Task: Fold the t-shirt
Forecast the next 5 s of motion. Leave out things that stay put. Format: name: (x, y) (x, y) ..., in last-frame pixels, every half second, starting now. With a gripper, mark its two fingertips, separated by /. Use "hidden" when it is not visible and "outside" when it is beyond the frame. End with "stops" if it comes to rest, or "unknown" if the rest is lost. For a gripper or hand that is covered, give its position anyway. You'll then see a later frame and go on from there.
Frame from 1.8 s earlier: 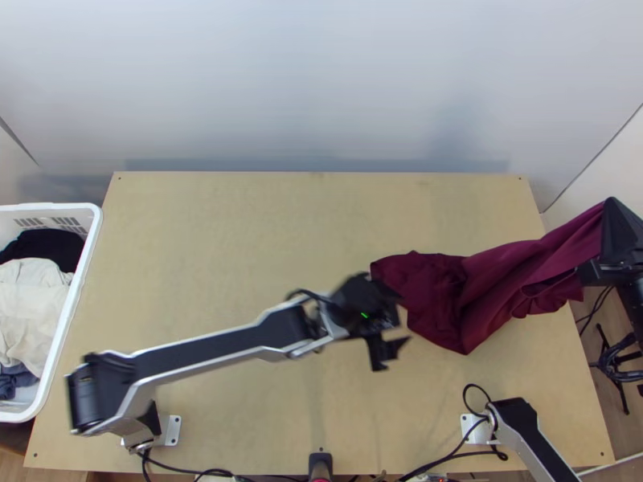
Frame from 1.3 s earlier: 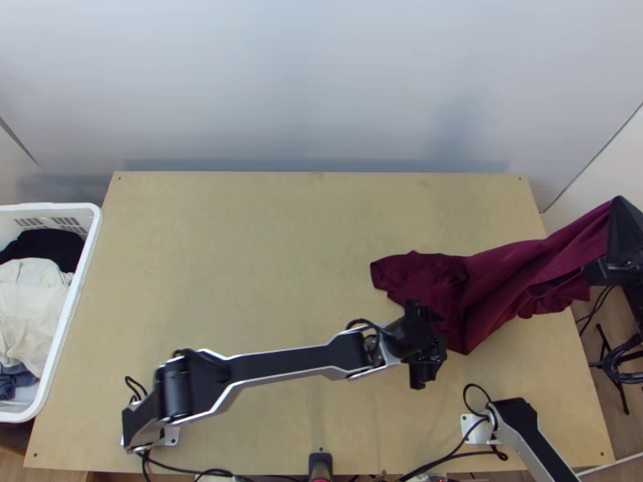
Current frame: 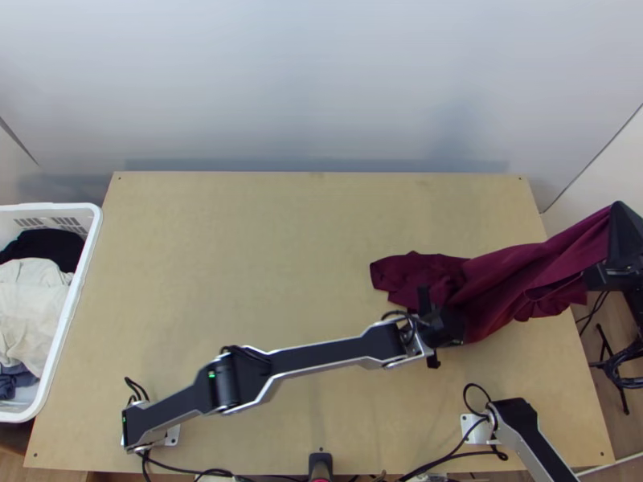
maroon t-shirt: (488, 282) (462, 260) (459, 253) (467, 258) (465, 265) (467, 272) (468, 277) (468, 278) (468, 278) (456, 261) (418, 206)
robot's left gripper: (451, 320)/(451, 320) (400, 241)/(400, 241) (246, 166)/(260, 178) (255, 253)/(271, 275) (301, 278)/(318, 315) (367, 285)/(382, 321) (401, 294)/(414, 329) (417, 295)/(430, 326) (424, 314)/(424, 314) (405, 227)/(405, 227) (244, 87)/(244, 87)
robot's right gripper: (615, 195)/(615, 195) (641, 171)/(641, 171) outside (623, 135)/(623, 135) (616, 149)/(616, 149) (622, 174)/(622, 174) (627, 180)/(627, 180) (628, 186)/(628, 186) (624, 187)/(624, 187) (633, 179)/(633, 179) outside

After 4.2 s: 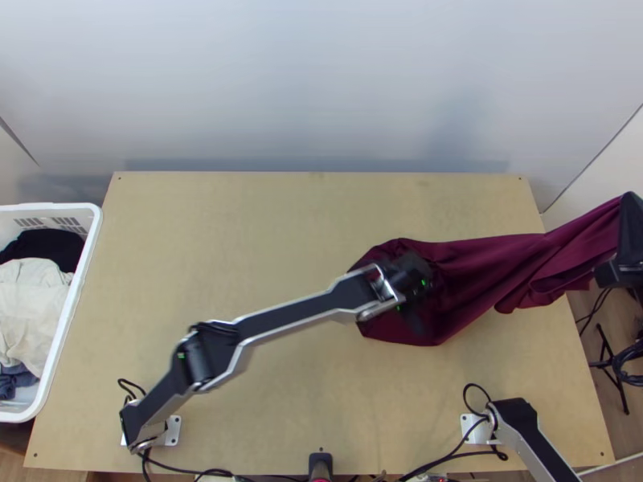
maroon t-shirt: (468, 277) (448, 251) (398, 176) (351, 142) (337, 149) (332, 296) (296, 339) (318, 323) (312, 282) (314, 224) (319, 232)
robot's left gripper: (426, 298)/(426, 298) (347, 153)/(347, 153) (183, 60)/(183, 60) (69, 9)/(69, 9) outside outside (27, 190)/(27, 190) (148, 201)/(148, 201) (164, 149)/(164, 149) (165, 104)/(165, 104) (172, 145)/(172, 145)
robot's right gripper: (625, 184)/(625, 184) (639, 167)/(639, 167) outside outside outside outside outside (501, 227)/(501, 227) (475, 164)/(475, 164) (470, 98)/(470, 98) (446, 129)/(446, 129)

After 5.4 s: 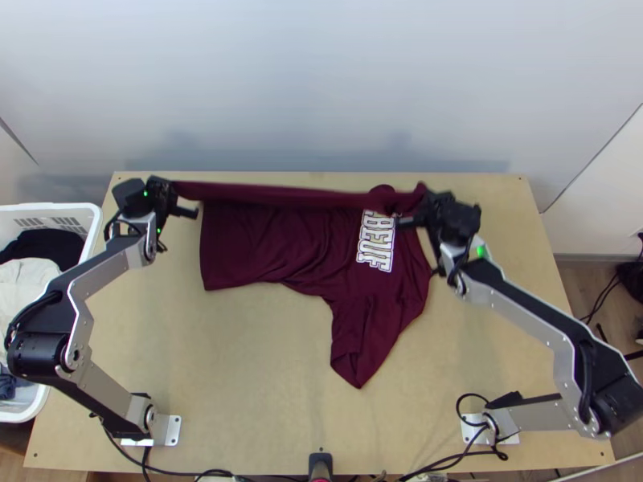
robot's left gripper: (174, 181)/(174, 181) (174, 209)/(196, 218) (169, 253)/(198, 269) (186, 283)/(211, 298) (207, 281)/(230, 292) (223, 285)/(230, 288) (219, 275)/(219, 275) (211, 270)/(211, 270) (211, 271)/(211, 271) (211, 275)/(211, 275) (198, 273)/(198, 273)
robot's right gripper: (428, 188)/(428, 188) (414, 231)/(431, 227) (404, 273)/(439, 262) (389, 320)/(418, 303) (385, 338)/(411, 320) (385, 342)/(410, 323) (378, 357)/(402, 341) (354, 406)/(372, 379) (351, 388)/(371, 363) (361, 362)/(366, 356) (370, 342)/(370, 342)

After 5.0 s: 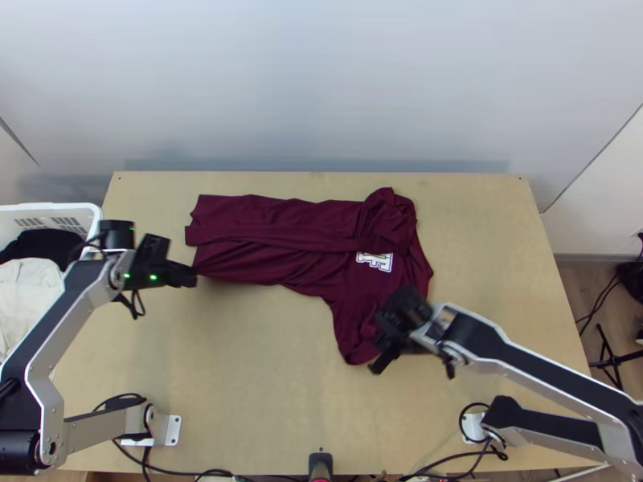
maroon t-shirt: (323, 258) (306, 251) (304, 241) (309, 234) (313, 226) (309, 228) stops
robot's left gripper: (198, 273)/(198, 273) (153, 250)/(153, 250) (156, 235)/(156, 235) (163, 198)/(163, 198) (179, 208)/(179, 208) (171, 222)/(171, 222) (171, 229)/(171, 229) (163, 233)/(177, 228) (162, 241)/(182, 232) (179, 231)/(198, 224) (201, 228)/(205, 226)
robot's right gripper: (370, 342)/(370, 342) (404, 284)/(404, 283) (404, 215)/(404, 215) (396, 177)/(396, 177) (381, 148)/(382, 148) (373, 182)/(373, 182) (381, 232)/(381, 232) (371, 265)/(392, 251) (390, 257)/(424, 239) (411, 258)/(448, 240) (414, 251)/(452, 236)

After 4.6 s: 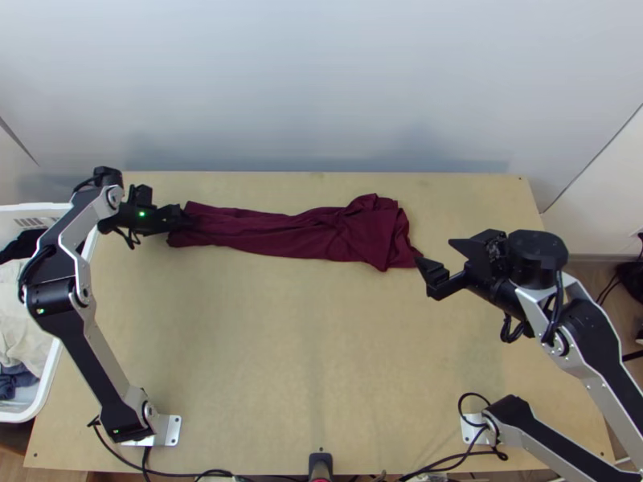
maroon t-shirt: (303, 233) (308, 233) (311, 231) (321, 231) (330, 230) (339, 230) (346, 232) (353, 233) (359, 233) (364, 233) (366, 234)
robot's left gripper: (180, 229)/(199, 223) (207, 228)/(208, 228) (212, 216)/(213, 216) (235, 209)/(235, 209) (257, 205)/(257, 205) (287, 206)/(287, 206) (323, 216)/(324, 216) (354, 220)/(355, 220) (388, 218)/(388, 218) (396, 211)/(414, 212) (365, 183)/(386, 180)
robot's right gripper: (412, 256)/(450, 238) (414, 250)/(453, 236) (423, 255)/(462, 243) (432, 267)/(471, 257) (436, 271)/(475, 262) (443, 274)/(482, 265) (449, 279)/(487, 273) (456, 289)/(493, 286) (458, 293)/(495, 292) stops

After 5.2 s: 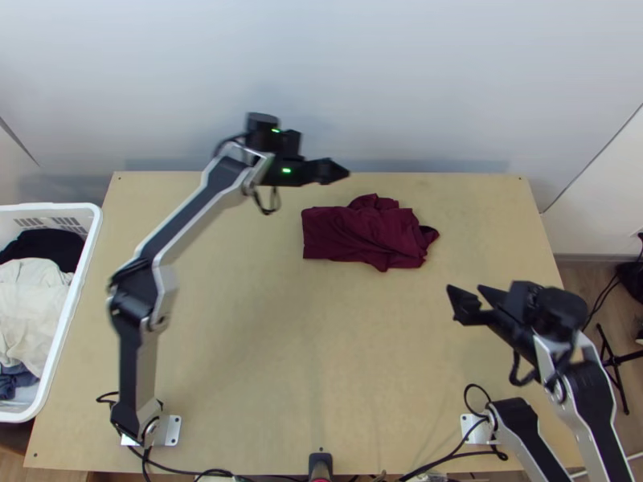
maroon t-shirt: (367, 234) (367, 234) (367, 234) (364, 233) (378, 230) (404, 224) (435, 216) (476, 205) (499, 200) stops
robot's left gripper: (338, 178)/(361, 178) (268, 176)/(291, 179) (199, 185)/(225, 186) (162, 194)/(189, 196) (155, 198)/(183, 200) (140, 204)/(169, 205) (140, 211)/(169, 213) (143, 219)/(172, 221) (142, 230)/(171, 233) (142, 237)/(171, 240) (144, 248)/(173, 252)
robot's right gripper: (447, 285)/(481, 286) (409, 274)/(438, 278) (393, 261)/(420, 266) (381, 240)/(407, 246) (367, 240)/(386, 240) (411, 228)/(415, 227) (490, 203)/(494, 203) (538, 191)/(542, 191) (531, 171)/(535, 171) (513, 190)/(546, 193) (498, 219)/(517, 222)

